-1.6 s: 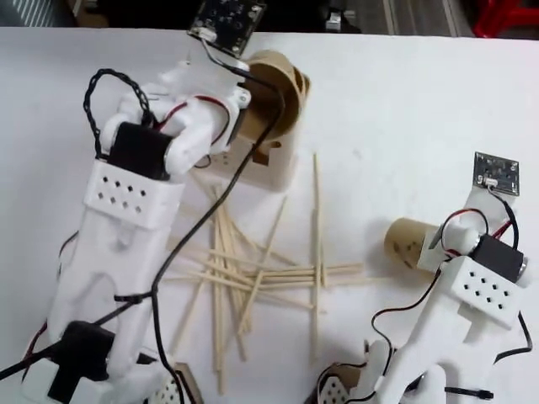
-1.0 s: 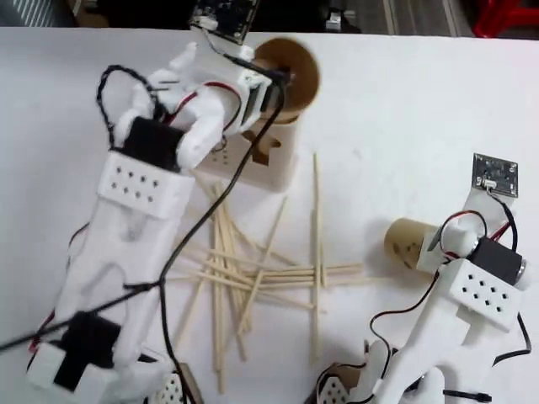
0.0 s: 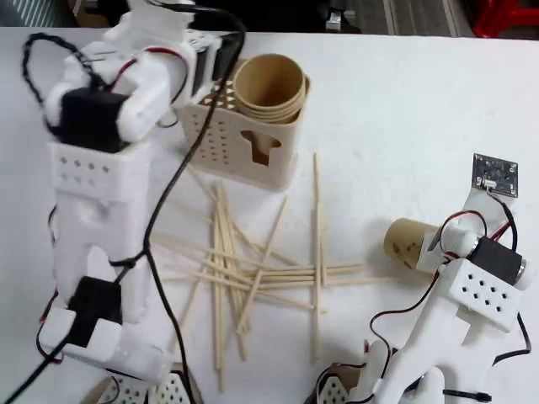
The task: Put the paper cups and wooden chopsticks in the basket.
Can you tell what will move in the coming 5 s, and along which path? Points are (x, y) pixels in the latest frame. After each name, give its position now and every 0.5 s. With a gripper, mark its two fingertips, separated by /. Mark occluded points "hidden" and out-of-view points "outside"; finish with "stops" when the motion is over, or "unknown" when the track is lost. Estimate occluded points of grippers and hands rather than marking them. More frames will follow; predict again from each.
brown paper cup: (418, 246) (405, 184) (392, 121) (364, 70) (317, 56) (293, 66) (293, 62) (291, 58) (283, 63) (276, 67) hidden
left gripper: (190, 50)/(237, 40) (145, 80)/(193, 69) (101, 110)/(149, 98) (82, 151)/(128, 140) (95, 199)/(136, 191) (98, 220)/(136, 213) (100, 223)/(137, 216) stops
right gripper: (429, 261)/(438, 255) (409, 198)/(422, 191) (390, 135)/(406, 127) (354, 86)/(372, 78) (303, 72)/(322, 64) (271, 78)/(292, 69) (244, 88)/(273, 72) (222, 101)/(260, 78) (256, 77)/(283, 64) (262, 65)/(288, 56) (236, 75)/(272, 61)

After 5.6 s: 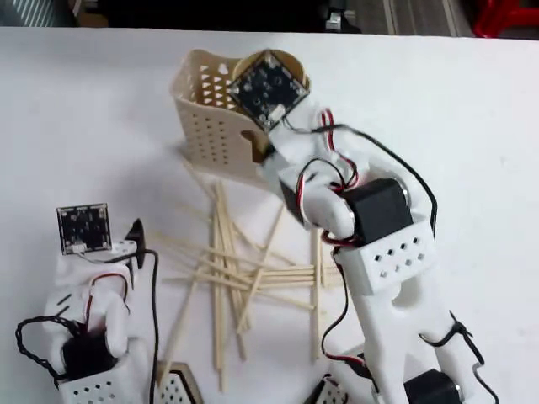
wooden chopstick: (320, 220) (320, 220) (320, 220) (320, 220) (321, 220) (324, 221) (335, 203) (296, 145) (245, 78) (212, 42) (206, 52)
right gripper: (266, 147)/(302, 130) (310, 215)/(342, 205) (308, 229)/(338, 219) (303, 225)/(331, 217) (312, 222)/(324, 218) (320, 224)/(329, 221) (334, 221)/(343, 219) (293, 152)/(303, 150) (238, 66)/(249, 64) (202, 24)/(218, 22) (197, 47)/(219, 45)

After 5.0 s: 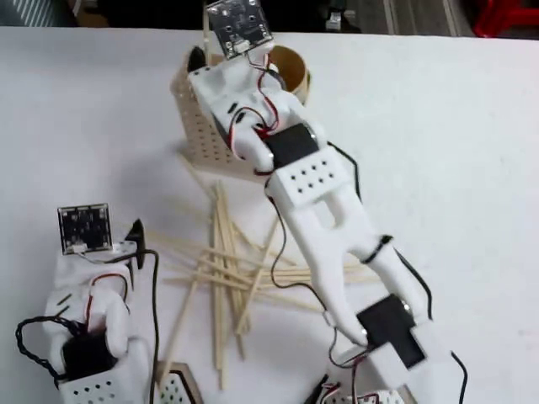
wooden chopstick: (206, 52) (209, 82) (202, 84) stops
wooden chopstick: (262, 265) (262, 265) (262, 265) (262, 265) (262, 265) (262, 265) (262, 265) (255, 257) (241, 238) (241, 238) (250, 257)
wooden chopstick: (255, 291) (255, 291) (255, 291) (255, 291) (255, 291) (255, 291) (255, 290) (255, 278) (258, 250) (246, 245) (227, 231)
wooden chopstick: (192, 246) (192, 246) (192, 246) (192, 246) (192, 246) (193, 245) (197, 243) (211, 233) (211, 218) (205, 206) (198, 202)
left gripper: (102, 226)/(138, 219) (102, 226)/(138, 219) (126, 221)/(163, 222) (173, 223)/(207, 234) (181, 234)/(210, 252) (184, 236)/(204, 267) (199, 239)/(211, 273) (204, 236)/(211, 259) (204, 239)/(208, 251) (194, 239)/(198, 248) (164, 226)/(168, 234)
right gripper: (197, 47)/(219, 45) (255, 151)/(291, 136) (336, 184)/(369, 181) (348, 190)/(379, 190) stops

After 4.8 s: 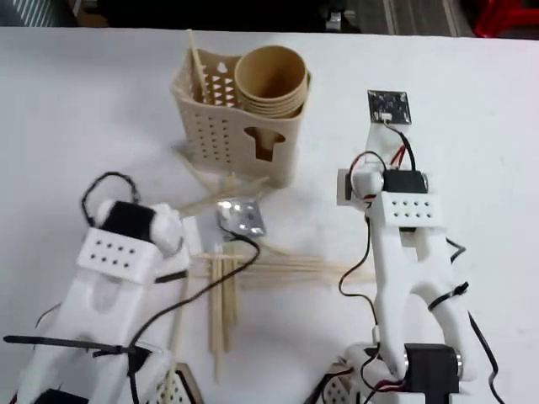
wooden chopstick: (251, 257) (249, 258) (250, 267) (250, 272) stops
wooden chopstick: (227, 231) hidden hidden hidden hidden (162, 29) (208, 42) (200, 111) stops
wooden chopstick: (200, 203) (194, 199) (182, 199) (175, 199) stops
wooden chopstick: (180, 320) (180, 320) (180, 320) (180, 320) (180, 320) (180, 320) (180, 320) (180, 320) (180, 320) (184, 322) (199, 324)
left gripper: (181, 236)/(184, 244) (139, 212)/(144, 219) (141, 181)/(147, 187) (147, 139)/(154, 144) (147, 64)/(158, 66) (157, 0)/(169, 0) (199, 20)/(223, 23) (171, 71)/(205, 74) (168, 162)/(198, 187) (215, 248)/(237, 283) (229, 263)/(248, 290)
right gripper: (348, 192)/(379, 192) (348, 192)/(379, 192) (348, 192)/(379, 192) (348, 192)/(379, 192) (348, 192)/(379, 192) (348, 191)/(379, 191) (347, 193)/(378, 193) (347, 193)/(378, 193) (347, 193)/(378, 193) (360, 192)/(391, 194) (359, 192)/(390, 194)

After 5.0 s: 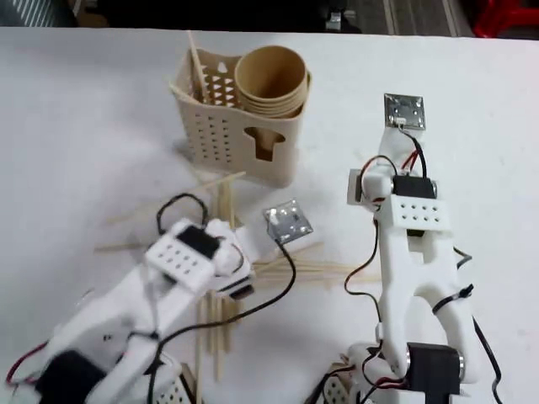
wooden chopstick: (250, 272) hidden hidden hidden (184, 53) (182, 39) (189, 63) (191, 79) stops
wooden chopstick: (175, 199) (171, 201) (168, 204) stops
left gripper: (229, 263)/(248, 290) (234, 261)/(245, 277) (231, 239)/(236, 246) (196, 139)/(205, 143) (175, 54)/(186, 57) (175, 15)/(188, 16) (163, 52)/(187, 52) (120, 86)/(158, 87) (83, 158)/(120, 150) (71, 196)/(107, 185) (68, 203)/(104, 193)
right gripper: (359, 192)/(390, 194) (359, 192)/(390, 194) (359, 192)/(390, 194) (359, 192)/(390, 194) (359, 191)/(390, 194) (359, 190)/(390, 193) (359, 190)/(390, 193) (359, 192)/(390, 194) (309, 210)/(340, 203) (240, 235)/(268, 221) (214, 247)/(239, 232)

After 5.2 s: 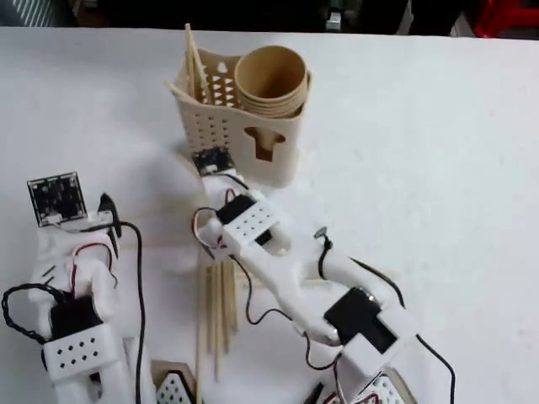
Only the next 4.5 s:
wooden chopstick: (164, 205) (164, 205) (164, 205) (164, 205) (164, 205) (166, 204) (170, 202) (174, 201) (173, 201) (170, 202)
wooden chopstick: (232, 258) (232, 258) (236, 258) (238, 258) (240, 253) (240, 244) (236, 231) (232, 217) (238, 233) (246, 256)
right gripper: (212, 249)/(237, 235) (214, 248)/(237, 235) (221, 246)/(236, 236) (226, 243)/(237, 237) (232, 242)/(242, 237) (232, 239)/(243, 234) (230, 233)/(241, 227) (228, 227)/(239, 220) (233, 240)/(244, 233) (239, 258)/(250, 251)

